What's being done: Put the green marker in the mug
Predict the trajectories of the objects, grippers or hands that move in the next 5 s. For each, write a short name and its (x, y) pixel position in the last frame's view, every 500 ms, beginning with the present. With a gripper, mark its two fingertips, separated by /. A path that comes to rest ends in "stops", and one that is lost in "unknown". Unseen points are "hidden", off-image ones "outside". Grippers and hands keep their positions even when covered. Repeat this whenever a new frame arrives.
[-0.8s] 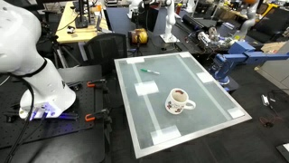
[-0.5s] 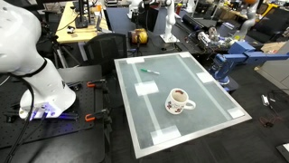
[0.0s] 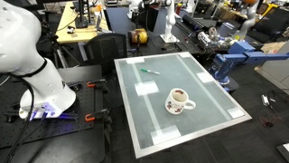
gripper: (148, 9)/(146, 0) (146, 19)/(149, 11) (147, 34)/(150, 25) (151, 50)/(155, 40) (150, 59)/(153, 50) (151, 59)/(154, 51) (151, 66)/(154, 58) (154, 70)/(157, 62) (154, 72)/(156, 65) (153, 74)/(154, 68) (153, 72)/(153, 71)

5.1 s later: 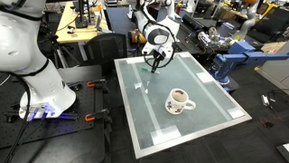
green marker: (151, 71) (148, 69) (153, 62) (165, 60) (173, 62) (180, 65) (184, 70) (187, 76) (190, 82) (186, 86) (178, 96)
gripper: (153, 72)/(153, 71) (151, 71)/(151, 70) (157, 64)/(156, 63) (171, 62)/(170, 61) (174, 63)/(174, 62) (183, 65)/(183, 65) (195, 69)/(196, 68) (199, 77)/(201, 77) (193, 82)/(195, 82) (188, 85)/(190, 85) (181, 89)/(187, 90)

